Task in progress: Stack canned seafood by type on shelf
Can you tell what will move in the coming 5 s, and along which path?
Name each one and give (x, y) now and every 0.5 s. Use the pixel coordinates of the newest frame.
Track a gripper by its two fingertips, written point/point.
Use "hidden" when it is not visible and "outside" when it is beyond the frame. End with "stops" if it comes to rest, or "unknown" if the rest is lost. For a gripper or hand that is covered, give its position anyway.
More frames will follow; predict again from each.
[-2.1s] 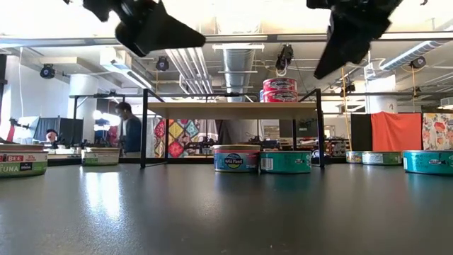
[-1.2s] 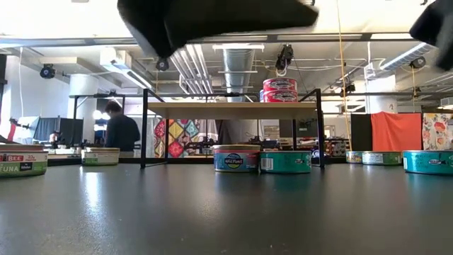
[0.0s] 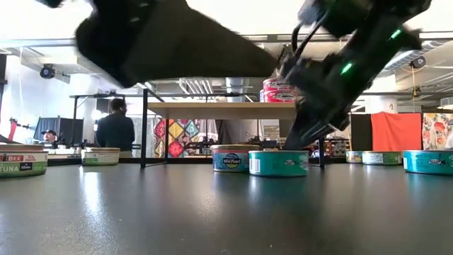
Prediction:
teal skipjack tuna can: (279, 163) (300, 170) (273, 173) (270, 174) (270, 174) (270, 174) (266, 171) (258, 176) (262, 177) (262, 177) (250, 134)
left gripper: (275, 69)/(134, 85) (262, 50)/(205, 108) (273, 108)/(211, 131) (224, 74)/(185, 102) (226, 148)/(197, 146) (255, 197)/(219, 169) (281, 201)/(244, 176) (273, 197)/(237, 174) (287, 201)/(247, 175) (296, 203)/(253, 176) (279, 153)/(243, 136)
right gripper: (283, 151)/(287, 152) (317, 145)/(321, 147) (326, 181)/(327, 173) (350, 143)/(345, 137) (392, 155)/(384, 150) (377, 157)/(365, 149) (324, 159)/(318, 150) (315, 142)/(307, 135) (323, 152)/(315, 143) (325, 156)/(317, 146) (327, 110)/(320, 102)

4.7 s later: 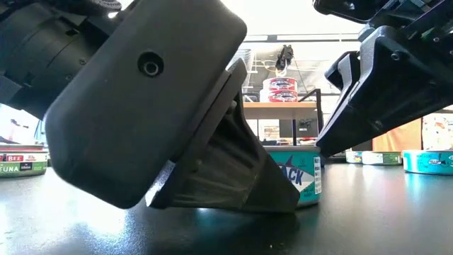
teal skipjack tuna can: (260, 177) (242, 105) (225, 52) (214, 75) (221, 82) (235, 96) (236, 97) stops
left gripper: (297, 203)/(255, 176) (267, 121)/(236, 109) (238, 60)/(218, 60) (225, 80)/(208, 79) (233, 85)/(215, 86) (241, 100)/(224, 100) (236, 100)/(222, 101) (230, 87)/(220, 91) (231, 78)/(225, 83) (238, 90)/(232, 92) (244, 100)/(238, 101)
right gripper: (324, 156)/(316, 147) (329, 80)/(323, 73) (320, 23)/(316, 18) (262, 40)/(259, 37) (237, 54)/(234, 51) (233, 86)/(230, 84) (234, 89)/(231, 87) (231, 89)/(228, 87) (236, 40)/(233, 38) (245, 25)/(243, 22) (261, 29)/(259, 26)

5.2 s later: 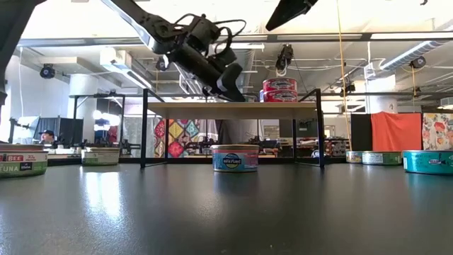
teal skipjack tuna can: (434, 162) (434, 162) (434, 162) (434, 162) (432, 163) (422, 167) (385, 169) (337, 169) (331, 169) (325, 169) (317, 169)
left gripper: (246, 102)/(239, 102) (245, 96)/(240, 96) (229, 55)/(220, 58) (182, 37)/(152, 59) (247, 45)/(127, 109) (295, 77)/(131, 115) (329, 115)/(136, 127) (330, 152)/(160, 145) (314, 168)/(207, 159) (298, 184)/(254, 174) (287, 193)/(279, 183)
right gripper: (269, 30)/(266, 28) (277, 33)/(275, 30) (360, 65)/(357, 62) (416, 128)/(412, 124) (422, 140)/(417, 138) (413, 131)/(408, 128) (421, 129)/(413, 125) (425, 136)/(414, 131) (386, 141)/(378, 137) (347, 145)/(342, 143) (327, 148)/(324, 146)

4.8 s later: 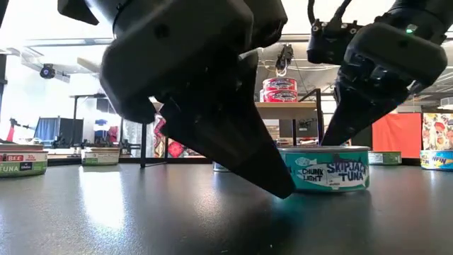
teal skipjack tuna can: (321, 169) (311, 170) (301, 171) (367, 175) (367, 175) (343, 174) (352, 174) (333, 142) (263, 47) (228, 43) (217, 70)
left gripper: (289, 194)/(282, 183) (283, 192)/(276, 183) (277, 191)/(270, 183) (321, 198)/(304, 186) (326, 196)/(297, 183) (337, 201)/(302, 181) (372, 200)/(323, 179) (350, 162)/(309, 147) (264, 55)/(238, 52) (226, 47)/(209, 47) (216, 75)/(201, 74)
right gripper: (323, 148)/(320, 146) (333, 149)/(329, 146) (343, 149)/(339, 146) (342, 150)/(337, 146) (437, 154)/(427, 147) (405, 179)/(395, 169) (414, 166)/(390, 159) (395, 134)/(375, 129) (344, 80)/(338, 75) (281, 65)/(277, 61) (241, 37)/(239, 34)

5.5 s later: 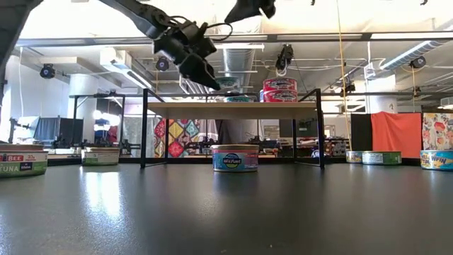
teal skipjack tuna can: (225, 85) (238, 86) (239, 88) (238, 91) (236, 92) (236, 92) (232, 93) (232, 93) (232, 93) (234, 93) (238, 93)
left gripper: (220, 89)/(210, 86) (231, 90)/(223, 86) (232, 93)/(224, 89) (230, 96)/(224, 91) (229, 96)/(222, 91) (228, 85)/(222, 79) (219, 58)/(206, 62) (207, 57)/(198, 55) (208, 68)/(199, 70) (211, 92)/(206, 92) (218, 98)/(213, 98)
right gripper: (227, 23)/(224, 21) (235, 58)/(233, 56) (236, 74)/(233, 72) (235, 84)/(232, 83) (235, 86)/(232, 84) (235, 86)/(232, 84) (228, 74)/(225, 72) (227, 65)/(224, 63) (236, 78)/(234, 76) (254, 69)/(251, 67) (260, 68)/(257, 65)

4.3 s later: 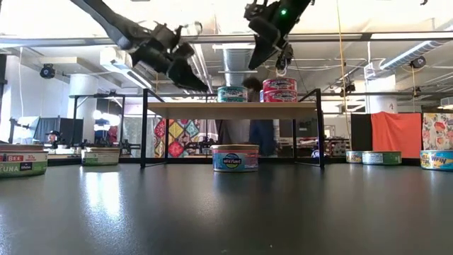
teal skipjack tuna can: (232, 102) (236, 102) (241, 103) (242, 103) (243, 103) (243, 103) (243, 103) (248, 103) stops
teal skipjack tuna can: (232, 93) (236, 93) (241, 93) (242, 93) (243, 93) (243, 93) (243, 93) (248, 94) stops
left gripper: (208, 90)/(203, 89) (215, 96)/(210, 95) (222, 102)/(217, 101) (225, 96)/(220, 96) (226, 87)/(221, 87) (245, 90)/(240, 90) (262, 99)/(257, 99) (257, 98)/(252, 98) (236, 67)/(225, 69) (218, 25)/(176, 40) (223, 26)/(169, 54)
right gripper: (251, 69)/(248, 67) (257, 68)/(255, 66) (264, 67)/(261, 65) (274, 76)/(271, 74) (285, 87)/(282, 85) (283, 64)/(281, 62) (291, 50)/(288, 47) (314, 60)/(312, 58) (350, 88)/(347, 87) (397, 120)/(393, 119) (434, 140)/(428, 139)

